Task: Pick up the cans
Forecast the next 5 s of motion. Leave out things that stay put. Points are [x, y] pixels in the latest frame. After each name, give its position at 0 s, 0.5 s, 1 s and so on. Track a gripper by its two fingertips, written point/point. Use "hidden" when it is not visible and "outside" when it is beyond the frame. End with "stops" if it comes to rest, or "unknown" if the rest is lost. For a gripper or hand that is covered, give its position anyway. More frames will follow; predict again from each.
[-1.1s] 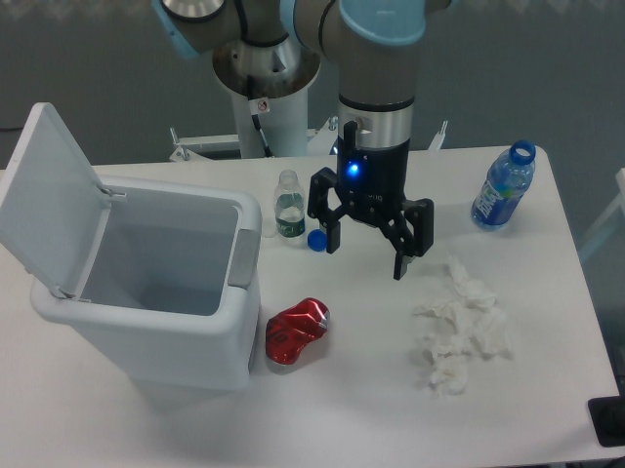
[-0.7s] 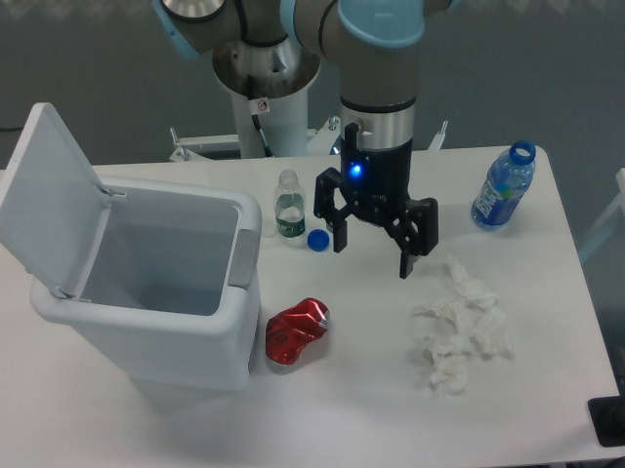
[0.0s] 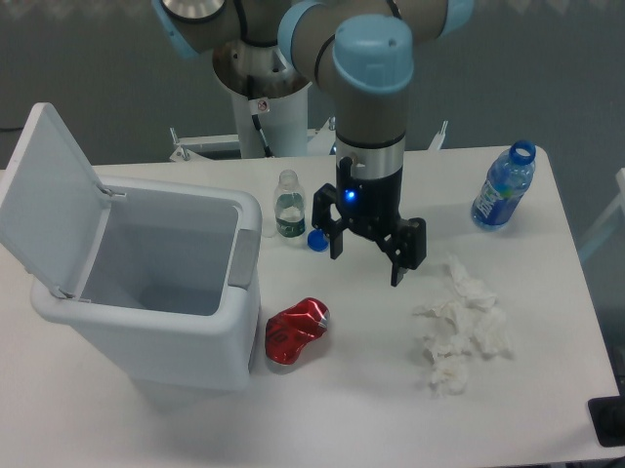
gripper: [394, 282]/[338, 257] [368, 290]/[319, 261] [341, 302]/[299, 270] [338, 310]/[298, 278] [337, 313]/[296, 283] [338, 315]/[295, 287] [336, 317]/[294, 289] [335, 319]/[294, 291] [332, 324]/[291, 295] stops

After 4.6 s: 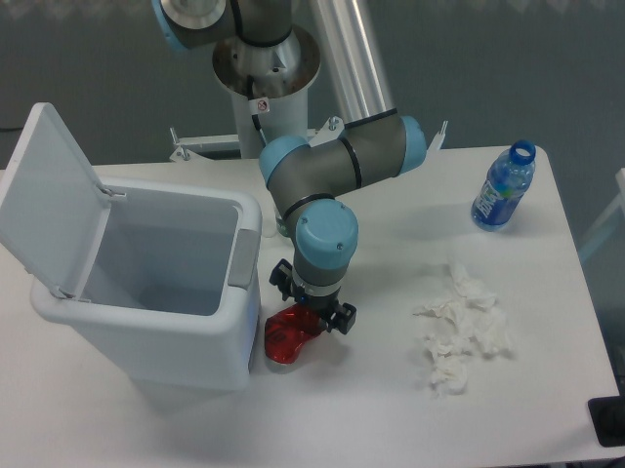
crushed red can: [296, 331] [296, 331] [296, 331] [296, 331] [296, 331] [295, 331] [294, 334] [292, 338] [297, 340] [321, 344] [363, 338]
gripper: [330, 325]/[290, 296] [331, 325]/[290, 296] [331, 325]/[290, 296] [335, 323]/[296, 296] [334, 324]/[295, 297] [332, 326]/[293, 299] [330, 327]/[297, 304] [329, 327]/[301, 308] [327, 327]/[303, 310] [355, 334]/[329, 317] [395, 330]/[362, 314]

